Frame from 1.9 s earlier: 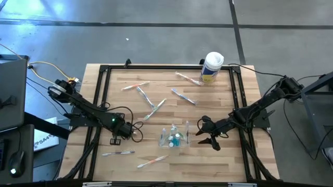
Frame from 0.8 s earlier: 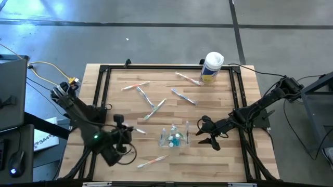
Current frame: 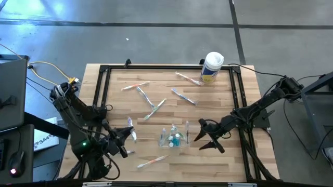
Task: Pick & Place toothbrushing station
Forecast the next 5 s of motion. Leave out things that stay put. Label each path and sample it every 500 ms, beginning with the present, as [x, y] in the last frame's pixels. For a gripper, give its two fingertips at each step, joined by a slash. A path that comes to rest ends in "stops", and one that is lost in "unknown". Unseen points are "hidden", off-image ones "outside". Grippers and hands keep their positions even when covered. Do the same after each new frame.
wrapped purple toothbrush: [132, 129] [145, 139] [158, 149] [170, 152] [179, 145] [188, 138] [192, 135] [193, 133] [194, 133] [195, 133] [197, 132]
robot's left gripper: [134, 128]/[134, 129] [149, 154]/[149, 155] [158, 161]/[158, 160] [174, 149]/[174, 148] [184, 143]/[184, 143] [191, 136]/[191, 135] [193, 134]/[193, 133] [195, 133]/[194, 133] [194, 134]/[194, 133] [194, 138]/[192, 137] [194, 128]/[192, 130]
robot's right gripper: [198, 149]/[194, 141] [199, 150]/[194, 142] [204, 153]/[197, 146] [195, 138]/[191, 130] [194, 135]/[189, 127] [193, 134]/[189, 126] [192, 133]/[188, 124] [191, 133]/[188, 128] [190, 132]/[190, 132] stops

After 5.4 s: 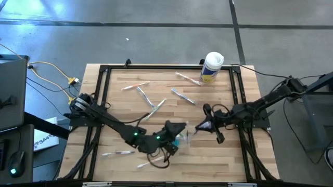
wrapped purple toothbrush: [199, 130] [203, 135] [203, 133] [196, 138] [190, 138] [187, 136] [185, 135] [183, 136] [183, 134] [183, 132] [184, 131]
robot's left gripper: [186, 124]/[185, 127] [152, 101]/[155, 107] [135, 102]/[137, 110] [132, 105]/[135, 113] [135, 106]/[138, 117] [136, 108]/[139, 119] [137, 109]/[140, 120] stops
robot's right gripper: [195, 129]/[195, 129] [200, 134]/[200, 134] [198, 133]/[198, 133] [190, 138]/[190, 138] [182, 136]/[182, 135] [184, 137]/[184, 136] [181, 135]/[181, 134] [179, 138]/[179, 137] [180, 136]/[179, 135] [180, 137]/[179, 132] [180, 139]/[180, 133]

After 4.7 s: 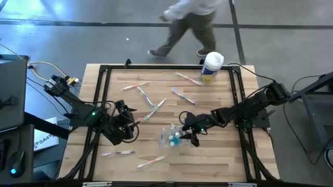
wrapped blue toothbrush: [184, 97] [184, 97] [184, 97] [184, 97] [184, 97] [184, 97] [185, 97] [186, 95] [186, 93] [188, 89] [196, 86]
robot's right gripper: [179, 137]/[179, 131] [182, 142]/[181, 135] [192, 137]/[191, 130] [196, 104]/[199, 98] [192, 96]/[195, 91] [186, 95]/[189, 91] [186, 99]/[189, 94] [188, 97]/[189, 95] [190, 96]/[190, 95] [193, 93]/[193, 92] [199, 92]/[200, 91]

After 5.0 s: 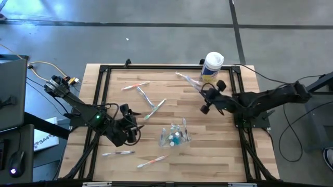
wrapped blue toothbrush: [196, 86] [190, 105] [183, 124] [179, 134] [178, 132] [178, 129] [178, 127] [178, 125] [178, 123] [171, 130] [163, 139]
robot's left gripper: [142, 114]/[144, 125] [151, 119]/[152, 131] [168, 130]/[168, 143] [176, 127]/[174, 141] [177, 123]/[176, 136] [178, 122]/[177, 135] [180, 115]/[180, 128] [180, 118]/[180, 128] [180, 123]/[180, 124] [177, 132]/[177, 132] [166, 139]/[166, 139]
robot's right gripper: [199, 92]/[200, 91] [196, 113]/[196, 113] [190, 129]/[190, 128] [186, 135]/[186, 134] [183, 131]/[183, 130] [182, 129]/[182, 128] [182, 128]/[182, 128] [182, 128]/[182, 127] [182, 127]/[182, 124] [186, 127]/[190, 115] [190, 128]/[194, 116]

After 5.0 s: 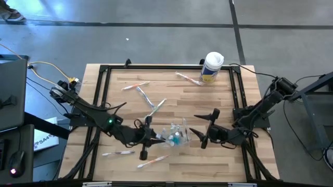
wrapped blue toothbrush: [163, 139] [161, 135] [164, 133] stops
robot's left gripper: [166, 139]/[166, 139] [164, 134]/[164, 134] [165, 136]/[165, 136] [166, 137]/[166, 138] [166, 137]/[166, 138] [165, 138]/[165, 140] [167, 135]/[168, 143] [171, 127]/[172, 136] [159, 112]/[161, 121] [138, 107]/[140, 114] [142, 105]/[144, 112]

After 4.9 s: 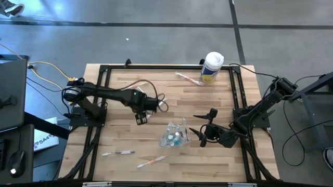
wrapped green toothbrush: [155, 109] [155, 109] [155, 109] [155, 109] [155, 109] [155, 108] [154, 106] [151, 101] [151, 101] [160, 120] [170, 139]
robot's left gripper: [139, 106]/[141, 113] [147, 108]/[151, 114] [148, 109]/[151, 114] [148, 110]/[152, 115] [149, 112]/[152, 117] [148, 114]/[148, 114] [145, 110]/[145, 110] [142, 101]/[142, 101] [145, 100]/[145, 100] [153, 110]/[153, 110] [166, 131]/[166, 131]
robot's right gripper: [189, 128]/[193, 116] [190, 128]/[193, 116] [190, 127]/[193, 116] [190, 127]/[193, 116] [189, 127]/[193, 116] [189, 127]/[193, 116] [190, 127]/[193, 116] [190, 127]/[193, 116] [188, 130]/[192, 118] [189, 142]/[188, 129] [197, 138]/[194, 125]

